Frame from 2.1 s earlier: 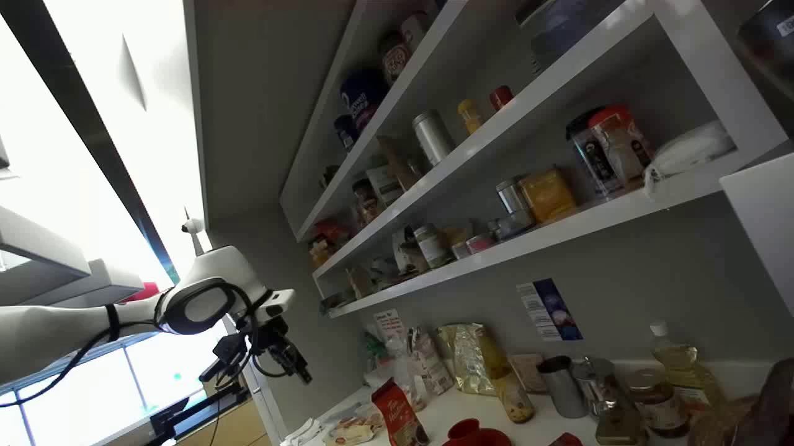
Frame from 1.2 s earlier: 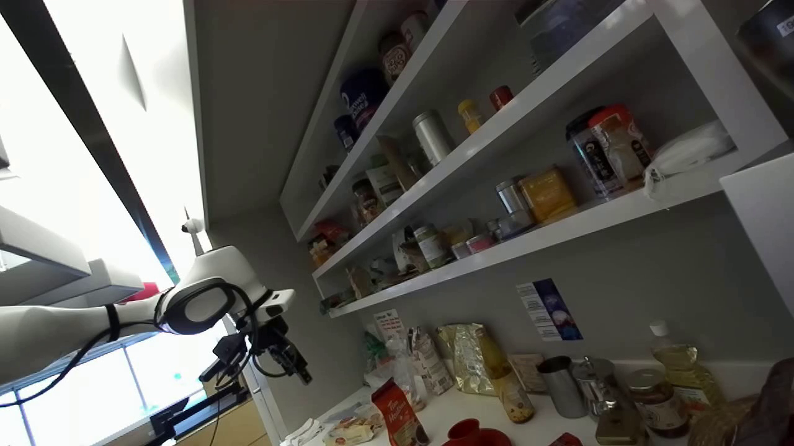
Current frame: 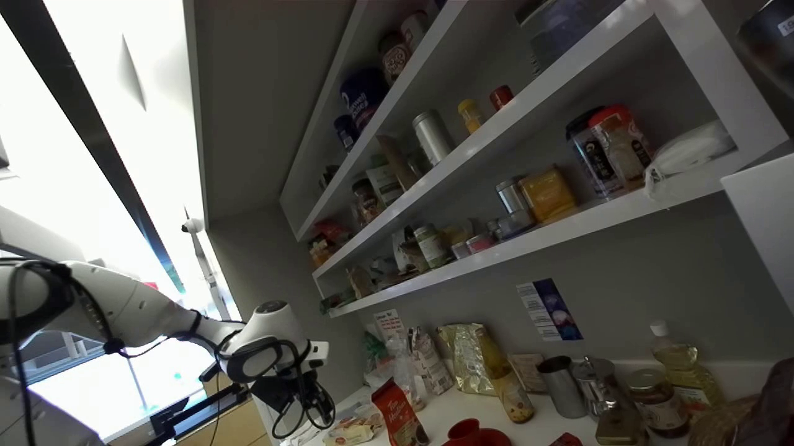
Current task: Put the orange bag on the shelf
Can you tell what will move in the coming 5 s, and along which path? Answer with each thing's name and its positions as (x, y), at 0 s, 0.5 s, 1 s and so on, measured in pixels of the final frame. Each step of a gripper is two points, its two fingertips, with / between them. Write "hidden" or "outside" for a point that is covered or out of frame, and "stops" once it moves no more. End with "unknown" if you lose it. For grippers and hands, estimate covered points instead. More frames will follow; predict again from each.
orange Tim Hortons coffee bag: (401, 418) (401, 418) (401, 416) (407, 407) (417, 394) (409, 385) (388, 372) (375, 349) (375, 327) (361, 308) (372, 290)
gripper: (328, 421)/(309, 409) outside/(336, 439) (396, 435)/(373, 435) (421, 428)/(402, 434) (427, 427)/(420, 429) (412, 420)/(410, 421) (384, 403)/(382, 404) (370, 384)/(368, 384) (382, 362)/(380, 362) (359, 344)/(358, 345) (366, 330)/(365, 330)

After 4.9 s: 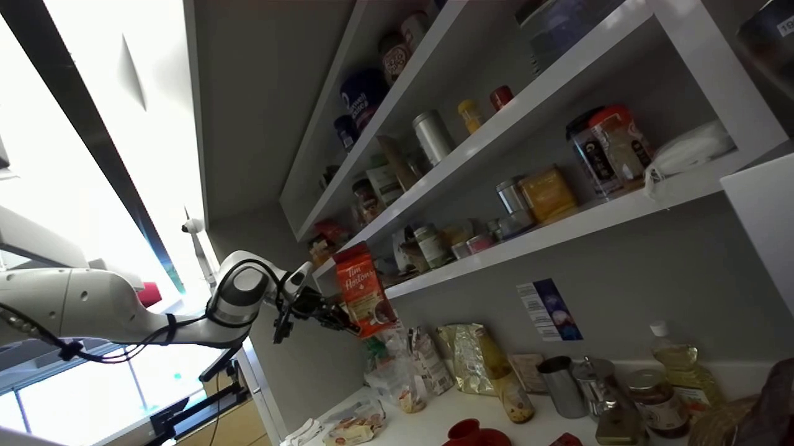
orange Tim Hortons coffee bag: (366, 292) (409, 277) (443, 251) (470, 222) (496, 190) (520, 172) (530, 172) (527, 173) (527, 174) (536, 171) (541, 169)
gripper: (362, 331)/(361, 332) (405, 324)/(404, 324) (445, 304)/(444, 304) (472, 275)/(471, 276) (503, 242)/(501, 243) (531, 228)/(529, 229) (547, 221)/(545, 222) (532, 228)/(529, 228) (536, 223)/(533, 224) (547, 220)/(540, 220) (546, 218)/(520, 220)

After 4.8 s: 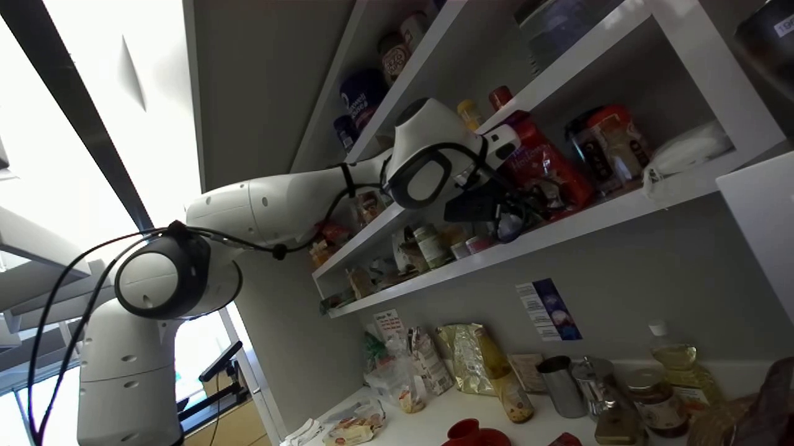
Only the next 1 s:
gripper: (550, 220)/(531, 221) (516, 228)/(486, 230) (454, 259)/(428, 258)

